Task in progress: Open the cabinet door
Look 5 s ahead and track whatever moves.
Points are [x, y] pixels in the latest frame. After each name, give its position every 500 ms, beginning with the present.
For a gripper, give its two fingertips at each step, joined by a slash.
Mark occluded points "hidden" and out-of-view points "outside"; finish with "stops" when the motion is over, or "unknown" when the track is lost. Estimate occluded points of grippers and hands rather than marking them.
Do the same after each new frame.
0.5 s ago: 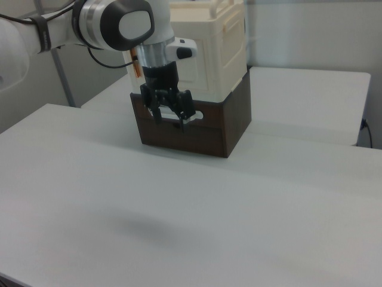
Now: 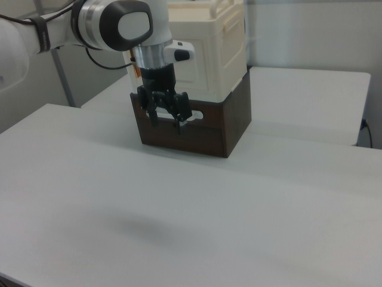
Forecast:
gripper: [181, 133]/[157, 126] [183, 134]/[158, 126] [170, 124]/[145, 118] [158, 93]/[133, 91] [157, 67]/[134, 65] [156, 64]/[135, 62] [139, 59]/[120, 57] [143, 61]/[127, 60] [145, 61]/[130, 60] [137, 60]/[131, 59] [136, 60]/[133, 59]

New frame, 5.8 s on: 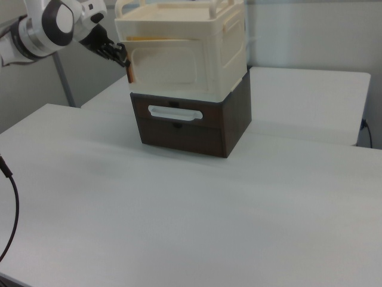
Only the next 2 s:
cream cabinet door with orange handle: [165, 66] [164, 73] [169, 78] [178, 82] [187, 84]
gripper: [129, 65]/[126, 65] [126, 80]/[118, 80] [133, 87]/[105, 86] [154, 106]/[126, 101] [163, 116]/[135, 110]

